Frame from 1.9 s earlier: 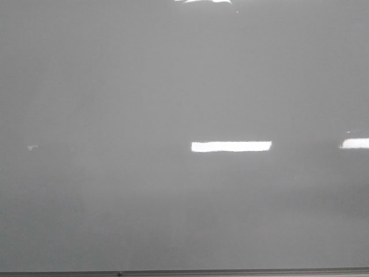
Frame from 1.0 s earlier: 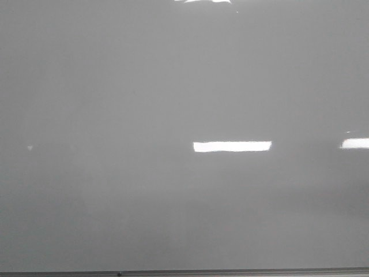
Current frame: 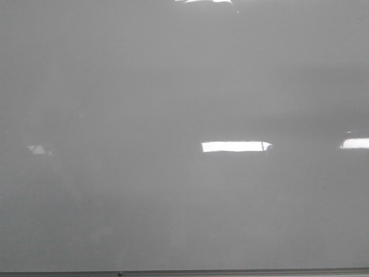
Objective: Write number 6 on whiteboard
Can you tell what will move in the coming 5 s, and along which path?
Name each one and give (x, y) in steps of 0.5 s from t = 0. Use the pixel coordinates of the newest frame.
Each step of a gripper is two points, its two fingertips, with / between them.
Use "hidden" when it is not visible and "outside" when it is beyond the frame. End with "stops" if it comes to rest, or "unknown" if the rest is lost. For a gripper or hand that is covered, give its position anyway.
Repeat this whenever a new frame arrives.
black and white taped marker: hidden hidden hidden hidden hidden hidden (58, 107) (141, 144) (166, 137) (183, 131) (238, 119)
left gripper: outside outside outside outside outside outside outside (105, 163)/(119, 153) (136, 159)/(151, 148) (156, 155)/(172, 144) (162, 154)/(179, 140)
right gripper: outside outside outside outside outside outside outside outside outside (210, 128)/(211, 96) (271, 113)/(267, 88)

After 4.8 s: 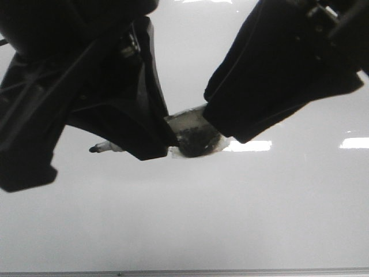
black and white taped marker: (184, 129) (326, 103) (318, 66) (263, 39) (219, 35) (216, 62) (223, 98) (219, 72) (207, 85) (197, 106) (155, 106)
left gripper: (159, 153)/(174, 141) (167, 154)/(187, 137) (69, 78)/(88, 56) outside outside outside outside outside outside outside outside
right gripper: (212, 123)/(209, 95) (365, 96)/(362, 77) (360, 63)/(358, 42) (290, 41)/(288, 25) (236, 40)/(233, 27) (233, 70)/(232, 54) (243, 109)/(244, 90) (239, 84)/(241, 64) (235, 95)/(234, 72) (235, 115)/(229, 86) (195, 117)/(187, 84)

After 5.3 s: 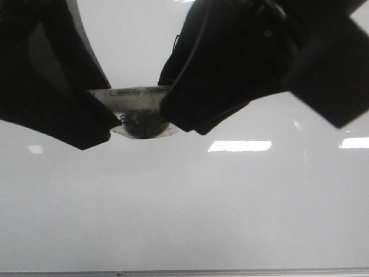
black and white taped marker: (131, 106) (113, 90) (99, 77) hidden hidden hidden hidden hidden hidden hidden hidden
left gripper: (99, 140)/(116, 121) (77, 122)/(93, 103) (59, 109)/(75, 89) outside outside outside outside outside outside outside outside
right gripper: (172, 118)/(164, 82) (212, 92)/(208, 59) (243, 73)/(242, 42) outside outside outside outside outside outside outside outside

